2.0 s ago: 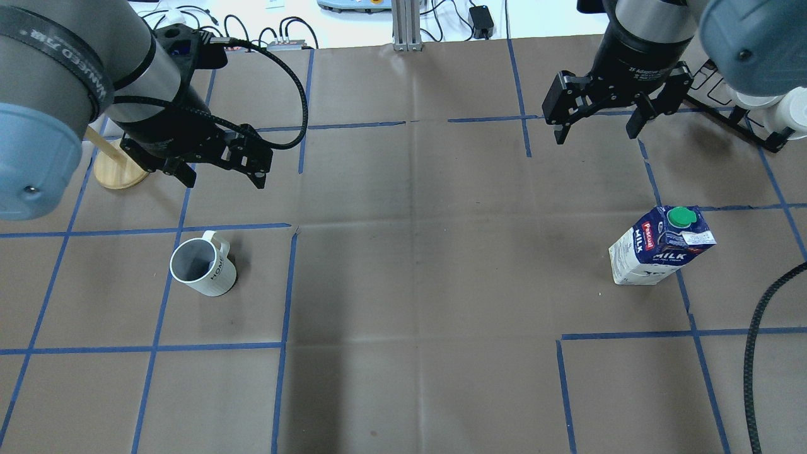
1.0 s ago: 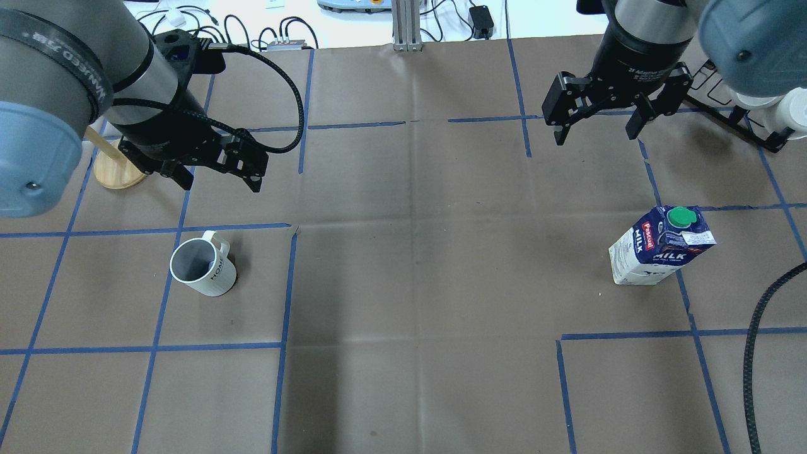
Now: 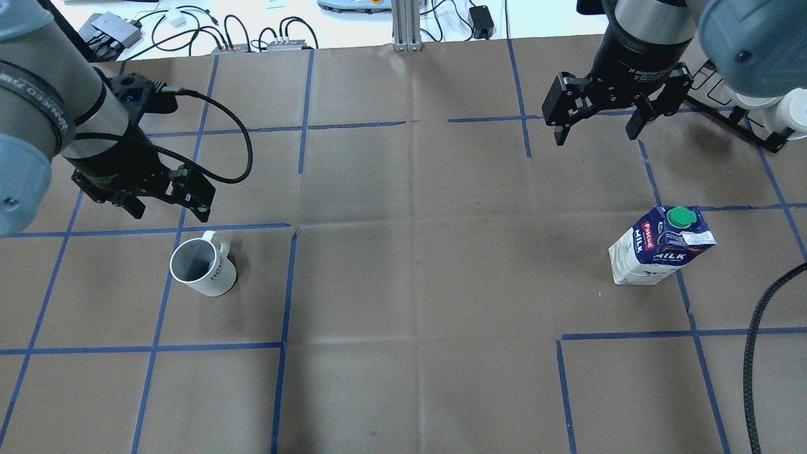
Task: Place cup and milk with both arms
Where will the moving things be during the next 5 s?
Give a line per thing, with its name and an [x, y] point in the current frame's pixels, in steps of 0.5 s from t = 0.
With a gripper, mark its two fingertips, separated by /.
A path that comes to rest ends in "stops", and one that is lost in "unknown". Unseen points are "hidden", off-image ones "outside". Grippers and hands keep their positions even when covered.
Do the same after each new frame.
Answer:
white mug: [203, 265] [203, 265] [203, 265] [203, 265] [203, 265] [204, 263] [218, 228] [248, 194] [311, 162] [367, 136] [385, 137]
robot's left gripper: [145, 213]/[206, 215] [133, 233]/[188, 235] [137, 236]/[186, 240] [143, 244]/[188, 246] [152, 259]/[193, 260] [173, 263]/[187, 263] [182, 249]/[183, 249] [225, 183]/[227, 183] [301, 147]/[302, 147] [345, 131]/[346, 131] [365, 131]/[367, 131]

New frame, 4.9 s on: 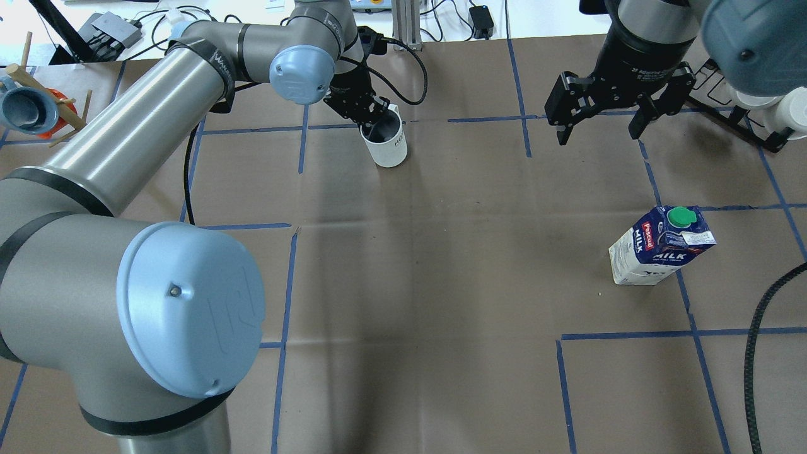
blue and white milk carton: [659, 246] [659, 246] [659, 246] [659, 246] [659, 246] [659, 246] [659, 246] [660, 244] [660, 243] [661, 241] [663, 214]
robot's left gripper: [363, 130]/[365, 130] [368, 134]/[371, 135] [349, 123]/[382, 130] [280, 102]/[330, 112] [174, 152]/[239, 158] [139, 208]/[208, 213] [130, 207]/[200, 211] [127, 205]/[197, 209] [126, 201]/[196, 206] [130, 191]/[199, 195] [134, 195]/[203, 199]
robot's right gripper: [564, 139]/[630, 134] [565, 139]/[631, 134] [574, 138]/[639, 132] [610, 138]/[674, 129] [661, 167]/[723, 159] [671, 186]/[730, 179] [648, 211]/[704, 208] [643, 232]/[699, 230] [650, 233]/[702, 230] [661, 227]/[695, 225] [676, 192]/[712, 189]

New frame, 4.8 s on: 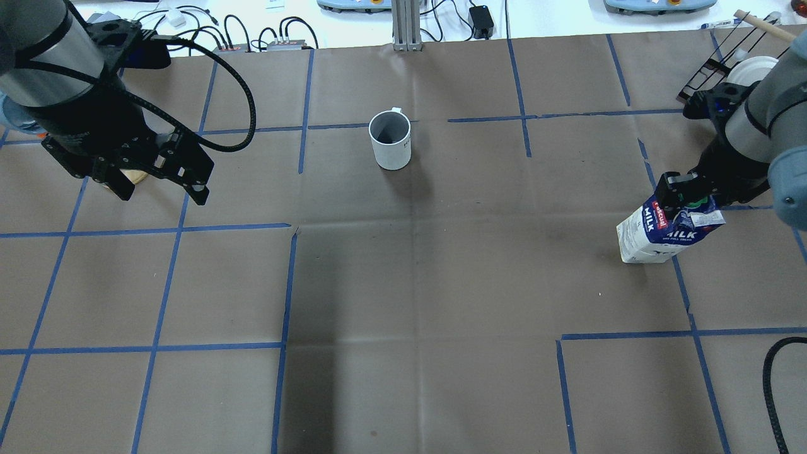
blue and white milk carton: [668, 228] [654, 193] [610, 158] [533, 135] [478, 132] [452, 128] [438, 127] stops
robot's right gripper: [668, 212]/[703, 210] [669, 173]/[707, 170] [612, 138]/[647, 133] [523, 112]/[555, 106] [450, 118]/[481, 114] [428, 108]/[458, 105] [428, 108]/[458, 106] [425, 112]/[456, 110] [420, 98]/[469, 95] [457, 85]/[513, 77] [536, 107]/[599, 98]

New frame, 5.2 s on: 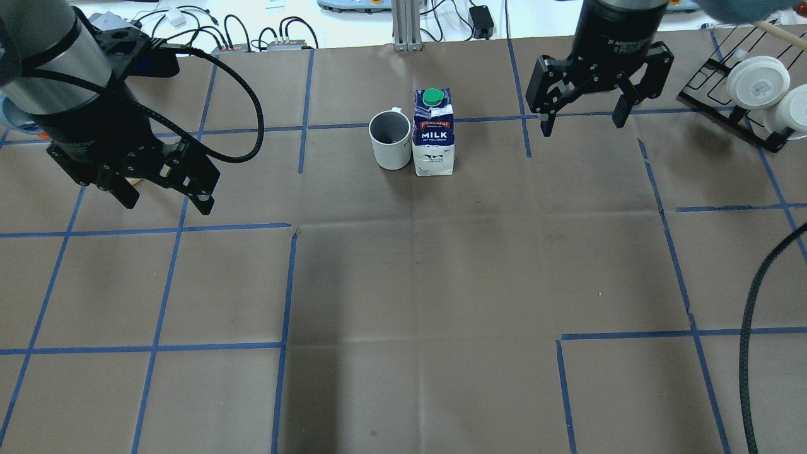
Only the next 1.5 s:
robot's right gripper: [548, 132]/[614, 125] [551, 166]/[618, 162] [561, 158]/[629, 155] [563, 156]/[631, 154]

